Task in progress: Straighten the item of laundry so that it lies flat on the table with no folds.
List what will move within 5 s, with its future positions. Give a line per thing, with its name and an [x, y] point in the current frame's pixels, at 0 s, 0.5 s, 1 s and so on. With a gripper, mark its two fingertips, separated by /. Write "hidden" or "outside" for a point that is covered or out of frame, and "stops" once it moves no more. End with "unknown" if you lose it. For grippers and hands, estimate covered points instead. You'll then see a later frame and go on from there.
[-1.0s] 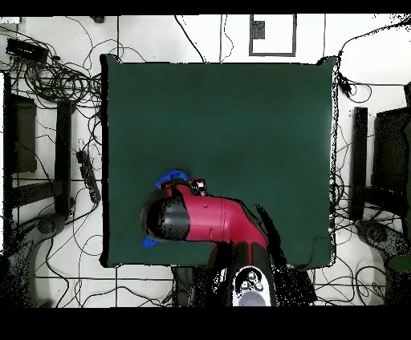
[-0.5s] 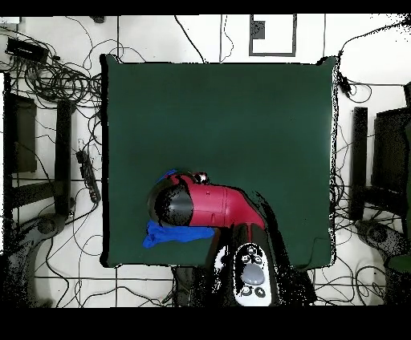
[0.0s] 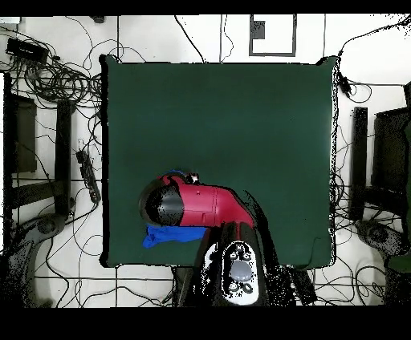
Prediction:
blue cloth garment: [178, 212] [178, 212] [178, 212] [179, 210] [182, 208] [205, 197] [230, 174] [246, 161] [252, 155] [251, 156] [228, 142]
gripper: [178, 177]/[192, 176] [174, 180]/[187, 178] [190, 194]/[195, 193] [198, 196]/[198, 196] [203, 191]/[203, 191] [217, 178]/[217, 178] [233, 166]/[233, 166] [247, 160]/[247, 160] [251, 164]/[251, 164] [249, 156]/[249, 156] [204, 132]/[204, 132]

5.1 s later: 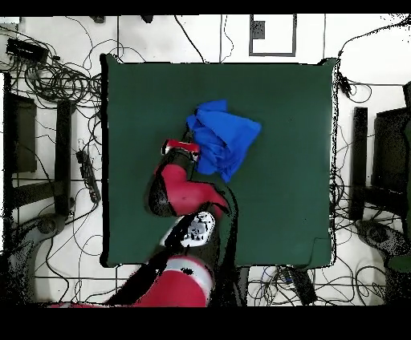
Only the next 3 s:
blue cloth garment: [223, 138] [201, 133] [205, 131] stops
gripper: [183, 129]/[183, 129] [170, 119]/[170, 119] [201, 111]/[201, 111] [193, 100]/[193, 100] [190, 107]/[190, 107] [187, 110]/[187, 110] [178, 124]/[179, 125]

